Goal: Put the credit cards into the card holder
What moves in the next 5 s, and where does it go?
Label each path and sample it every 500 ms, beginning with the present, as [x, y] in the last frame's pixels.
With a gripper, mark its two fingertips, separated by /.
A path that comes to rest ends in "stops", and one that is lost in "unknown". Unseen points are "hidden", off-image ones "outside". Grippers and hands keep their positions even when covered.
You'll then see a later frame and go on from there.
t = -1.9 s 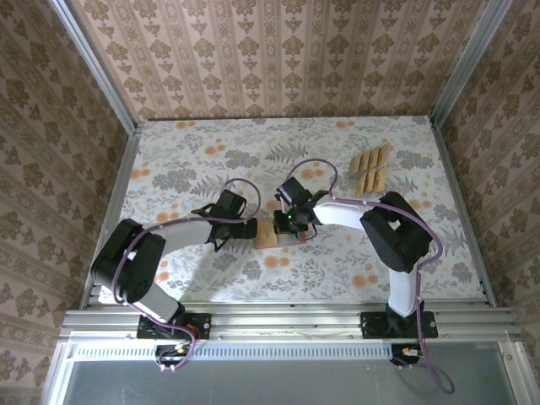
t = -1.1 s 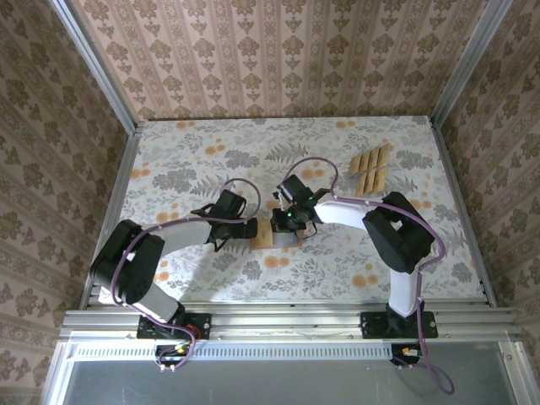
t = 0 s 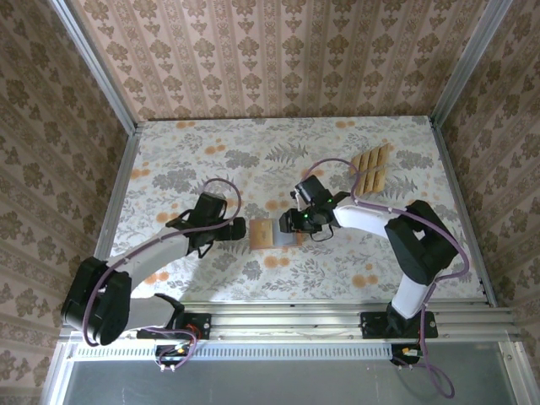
robot's left gripper: [211, 227]/[239, 226] [215, 229]/[243, 228] [206, 229]/[234, 225] [204, 230]/[232, 226] [221, 221]/[249, 221] [226, 225]/[254, 227] [229, 218]/[258, 221] [245, 194]/[274, 192] [261, 174]/[288, 159] [279, 167]/[305, 148] [285, 163]/[312, 143]
robot's right gripper: [282, 227]/[295, 228] [271, 224]/[283, 224] [255, 237]/[268, 236] [252, 234]/[265, 234] [267, 225]/[277, 225] [285, 216]/[293, 217] [324, 192]/[333, 194] [349, 181]/[359, 183] [366, 175]/[374, 177] [368, 178]/[375, 180] [364, 175]/[372, 177]

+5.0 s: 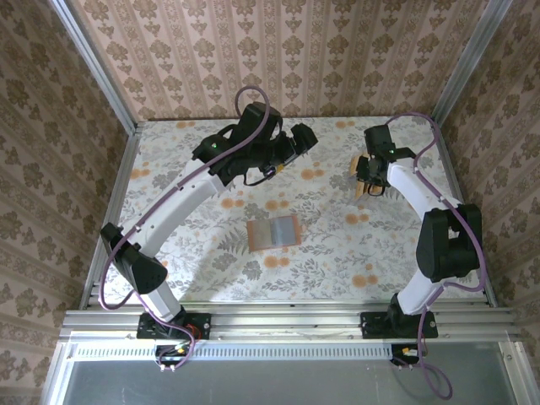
gold credit card: [360, 186] [360, 186] [360, 186] [360, 186] [360, 186] [360, 186] [360, 186] [359, 185] [358, 184] [349, 180] [325, 183]
robot's left gripper: [285, 163]/[312, 143] [291, 163]/[317, 143] [293, 159]/[318, 138] [288, 164]/[313, 144] [272, 180]/[296, 161] [252, 183]/[277, 166] [250, 184]/[276, 169] [249, 184]/[275, 168] [249, 186]/[275, 171] [236, 198]/[264, 189] [227, 213]/[255, 210]
robot's right gripper: [364, 175]/[372, 177] [359, 179]/[366, 180] [359, 178]/[366, 179] [359, 177]/[366, 178] [358, 173]/[365, 174] [362, 181]/[369, 182] [363, 182]/[367, 183] [361, 183]/[365, 184] [361, 182]/[361, 182] [359, 176]/[360, 176] [320, 187]/[321, 187]

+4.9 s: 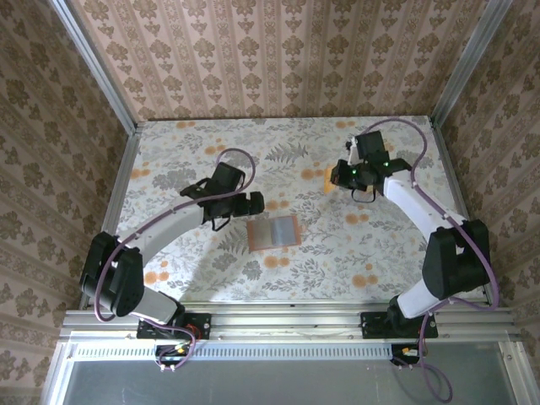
gold credit card: [330, 179] [306, 200] [284, 219] [281, 225] [283, 229] [283, 229] [278, 224] [276, 225] [275, 227] stops
robot's left gripper: [229, 208]/[257, 204] [225, 221]/[254, 221] [229, 225]/[257, 227] [233, 226]/[261, 229] [231, 229]/[259, 233] stops
robot's right gripper: [332, 177]/[333, 178] [300, 212]/[300, 212] [289, 219]/[289, 219] [285, 224]/[286, 224] [287, 227]/[287, 227] [287, 227]/[288, 227] [283, 223]/[283, 223] [281, 225]/[281, 225] [280, 227]/[281, 227] stops

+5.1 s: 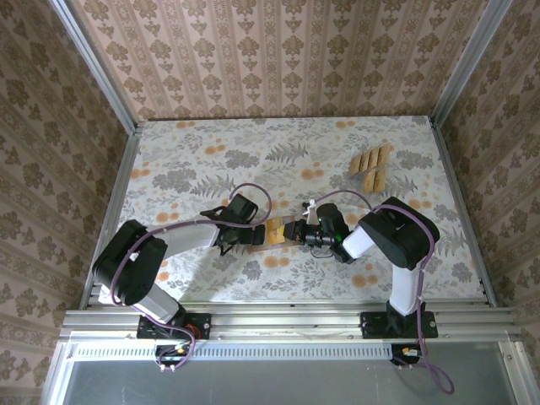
pink card holder with clear sleeves: [273, 233] [273, 233] [272, 233] [272, 233] [272, 233] [272, 233] [272, 233] [277, 234] [282, 234] [284, 234] [287, 233]
gold credit card: [275, 231] [275, 231] [273, 230] [273, 230] [273, 230] [273, 230] [273, 231] [278, 232] [283, 233] [284, 233] [288, 232]
robot's right gripper: [280, 231]/[281, 231] [280, 230]/[280, 231] [278, 230]/[279, 230] [278, 230]/[279, 231] [278, 231]/[279, 231] [278, 231]/[279, 231] [276, 231]/[279, 232] [269, 228]/[284, 232] [275, 231]/[293, 233] [276, 231]/[295, 233] [281, 227]/[299, 230]

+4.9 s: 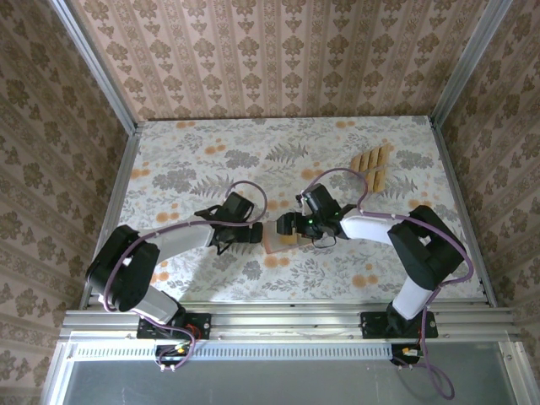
robot's left gripper: [227, 229]/[255, 231] [233, 227]/[261, 229] [239, 224]/[267, 228] [242, 226]/[270, 231] [241, 227]/[270, 232] [240, 230]/[268, 234] [240, 231]/[268, 235] [238, 229]/[265, 233] stops
robot's right gripper: [279, 228]/[298, 231] [284, 225]/[301, 229] [288, 224]/[300, 229] [293, 225]/[301, 229] [294, 226]/[298, 229] [297, 226]/[297, 227] [302, 225]/[303, 225] [303, 226]/[303, 226] [301, 228]/[302, 228] stops

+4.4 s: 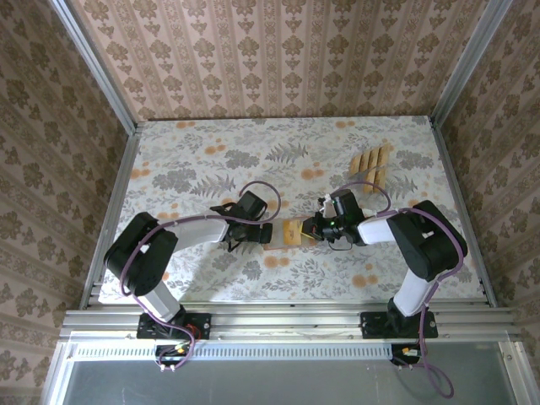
gold credit card: [292, 232] [290, 232] [288, 233] [286, 233] [285, 233] [285, 233] [285, 233] [283, 233] [279, 234] [274, 235] [273, 235]
robot's right gripper: [300, 230]/[300, 230] [299, 230]/[300, 230] [295, 231]/[296, 231] [290, 229]/[293, 230] [287, 222]/[300, 227] [296, 223]/[300, 224] [294, 230]/[297, 230] [291, 231]/[294, 231] [285, 232]/[288, 232] [279, 233]/[282, 233] [280, 226]/[284, 226]

